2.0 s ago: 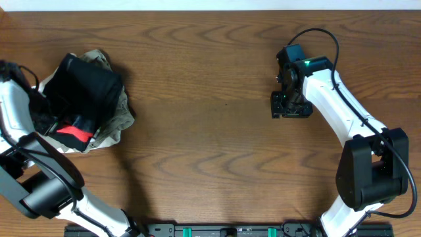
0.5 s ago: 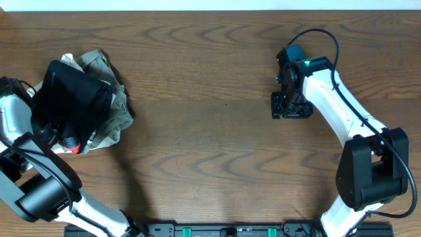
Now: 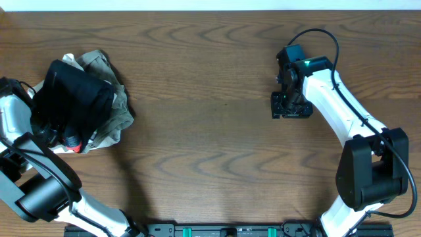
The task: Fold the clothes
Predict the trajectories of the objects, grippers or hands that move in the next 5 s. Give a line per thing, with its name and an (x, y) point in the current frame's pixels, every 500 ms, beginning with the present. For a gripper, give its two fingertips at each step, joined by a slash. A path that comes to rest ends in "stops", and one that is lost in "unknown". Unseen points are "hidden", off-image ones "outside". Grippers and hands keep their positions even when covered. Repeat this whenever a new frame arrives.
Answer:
black shorts with red waistband: (74, 104) (79, 101) (81, 101) (82, 100) (84, 101) (81, 102) stops
robot's left gripper: (61, 143)/(64, 138) (52, 135)/(60, 122) (51, 104)/(61, 87) (87, 121)/(94, 104) (94, 125)/(100, 107) (71, 95)/(88, 72) (133, 71)/(167, 72) (127, 76)/(164, 77) (122, 101)/(160, 104) (128, 120)/(164, 122) (131, 121)/(166, 123)
robot's right gripper: (276, 117)/(292, 117) (276, 116)/(292, 116) (275, 116)/(292, 116) (275, 116)/(292, 116) (276, 117)/(292, 117) (276, 109)/(293, 110) (303, 85)/(337, 91) (316, 86)/(351, 94) (321, 122)/(358, 132) (317, 151)/(353, 161) (318, 152)/(353, 162)

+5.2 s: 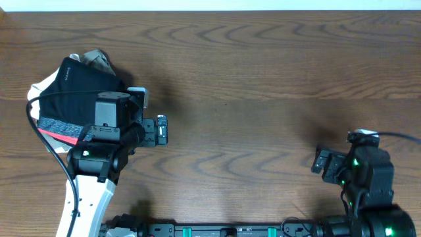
robot's left gripper: (132, 121)/(166, 123) (132, 121)/(166, 123) (132, 121)/(166, 123) (132, 121)/(166, 123) (132, 121)/(166, 123) (132, 121)/(166, 123) (128, 130)/(163, 133) (133, 142)/(166, 147) (114, 135)/(149, 134) stops
robot's right gripper: (319, 147)/(356, 156) (313, 143)/(348, 146) (307, 133)/(343, 131) (303, 135)/(340, 130) stops

